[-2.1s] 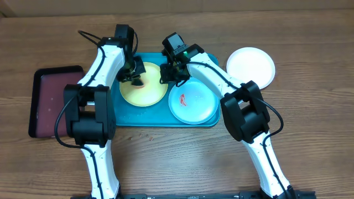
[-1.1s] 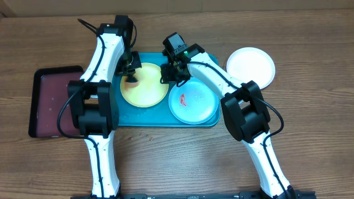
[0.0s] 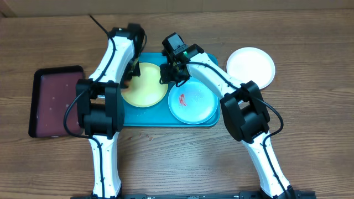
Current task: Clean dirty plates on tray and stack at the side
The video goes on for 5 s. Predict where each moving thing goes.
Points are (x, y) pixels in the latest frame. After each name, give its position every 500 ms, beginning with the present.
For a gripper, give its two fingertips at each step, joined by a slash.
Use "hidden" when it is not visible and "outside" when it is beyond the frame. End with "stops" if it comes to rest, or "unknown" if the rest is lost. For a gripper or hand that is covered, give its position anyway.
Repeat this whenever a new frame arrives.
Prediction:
yellow plate: (144, 85) (145, 76) (147, 85) (145, 86) (144, 86) (143, 87) (144, 87) (144, 87) (151, 76) (135, 56) (142, 55)
pink and green sponge: (126, 82) (110, 56) (148, 72) (143, 75) (138, 78) (133, 81) (150, 87) (124, 89) (95, 65) (71, 77) (71, 77)
robot's left gripper: (119, 79)/(119, 79) (108, 52)/(108, 52) (146, 70)/(146, 70) (144, 79)/(144, 79) (128, 84)/(128, 84) (134, 78)/(134, 78) (148, 85)/(149, 85) (119, 86)/(119, 86) (90, 63)/(90, 62) (67, 75)/(67, 75) (67, 75)/(68, 75)
robot's right gripper: (167, 81)/(168, 81) (169, 71)/(169, 71) (170, 81)/(170, 81) (169, 81)/(169, 81) (169, 82)/(169, 82) (167, 83)/(167, 83) (167, 83)/(167, 83) (167, 83)/(167, 83) (174, 67)/(174, 67) (145, 47)/(145, 47) (152, 41)/(152, 41)

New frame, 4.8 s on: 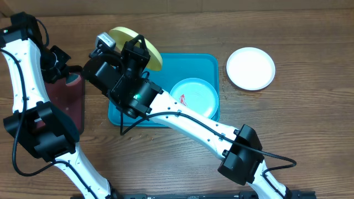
yellow plate: (137, 49) (150, 64) (240, 46) (247, 62) (250, 68) stops
light blue plate: (194, 101) (194, 101) (194, 101) (194, 101) (194, 101) (194, 101) (194, 101) (192, 101) (187, 99) (179, 96) (176, 95)
pink and green sponge: (71, 77) (72, 77) (74, 77) (76, 75) (78, 75) (80, 73) (81, 72) (83, 71) (95, 67) (119, 65) (131, 67)
robot's left gripper: (67, 75)/(68, 75) (68, 75)/(68, 75) (70, 74)/(70, 74) (74, 73)/(74, 72) (74, 72)/(74, 72) (78, 71)/(79, 70) (78, 70)/(78, 70) (80, 70)/(80, 70) (88, 66)/(88, 66) (117, 64)/(117, 63) (137, 65)/(138, 65)
robot's right gripper: (145, 40)/(145, 40) (170, 49)/(170, 49) (265, 53)/(265, 53) (276, 65)/(280, 67) (244, 64)/(258, 68) (204, 85)/(216, 78) (210, 92)/(218, 88) (210, 94)/(216, 92) (209, 97)/(211, 96) (200, 97)/(207, 96) (200, 96)/(200, 96)

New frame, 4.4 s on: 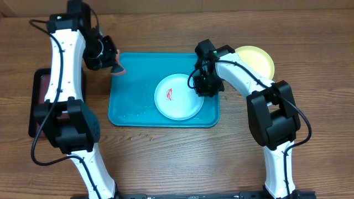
light blue plate: (179, 97) (177, 95) (174, 93) (170, 91) (163, 91) stops
pink and green sponge: (117, 65) (130, 66) (142, 68) (155, 74) (162, 88) (152, 94) (150, 92) (159, 92) (162, 94) (161, 97) (157, 98)
robot's left gripper: (116, 63)/(116, 63) (135, 65)/(135, 65) (151, 67)/(151, 67) (155, 72)/(155, 72) (166, 84)/(166, 84) (156, 92)/(156, 92) (142, 89)/(142, 89) (167, 90)/(167, 90) (140, 89)/(141, 89) (166, 92)/(166, 92) (150, 97)/(151, 97)
robot's right gripper: (200, 96)/(205, 96) (201, 96)/(202, 96) (193, 95)/(202, 97) (194, 93)/(194, 93) (186, 94)/(186, 94) stops

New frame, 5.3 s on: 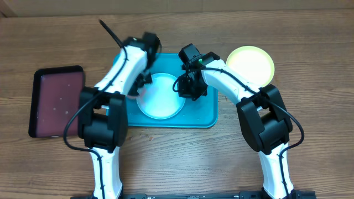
light blue plate: (160, 96) (160, 93) (157, 85) (159, 75) (159, 61) (164, 45) (202, 51) (255, 55) (253, 61) (251, 66) (251, 67)
pink and green sponge: (134, 91) (103, 79) (71, 93) (60, 105) (60, 110) stops
robot's left gripper: (128, 85)/(128, 85) (94, 76)/(95, 76) (68, 91)/(68, 90) (56, 97)/(56, 97) (55, 104)/(66, 86) (34, 81)/(49, 55) stops
robot's right gripper: (185, 96)/(186, 96) (185, 88)/(185, 88) (176, 74)/(176, 74) (175, 67)/(175, 67) (175, 62)/(175, 62) (169, 50)/(169, 50) (242, 49)/(242, 49) (276, 66)/(276, 67) (266, 63)/(289, 75) (244, 68)/(272, 75) (239, 74)/(267, 80)

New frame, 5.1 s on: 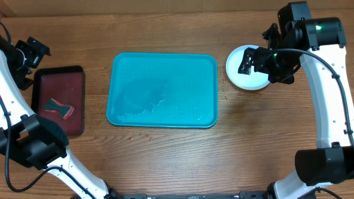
robot's left gripper: (35, 81)/(50, 56) (35, 81)/(50, 56) (35, 81)/(50, 55) (35, 81)/(50, 55) (35, 81)/(50, 55) (35, 81)/(50, 55) (35, 81)/(50, 55) (35, 81)/(50, 55) (35, 81)/(50, 55) (38, 73)/(58, 50) (66, 63)/(100, 59)
robot's right gripper: (240, 73)/(268, 79) (245, 63)/(276, 65) (248, 101)/(277, 98) (246, 119)/(274, 112) (247, 115)/(274, 108) (253, 111)/(280, 107) (253, 112)/(281, 110) stops

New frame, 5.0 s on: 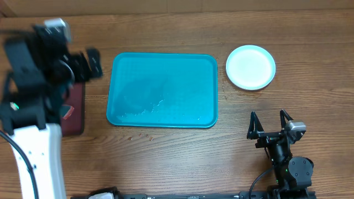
robot's left gripper: (66, 63)/(100, 59) (83, 96)/(115, 97) (91, 103)/(123, 108) (89, 105)/(122, 108) (91, 113)/(122, 114) (85, 120)/(115, 115) stops

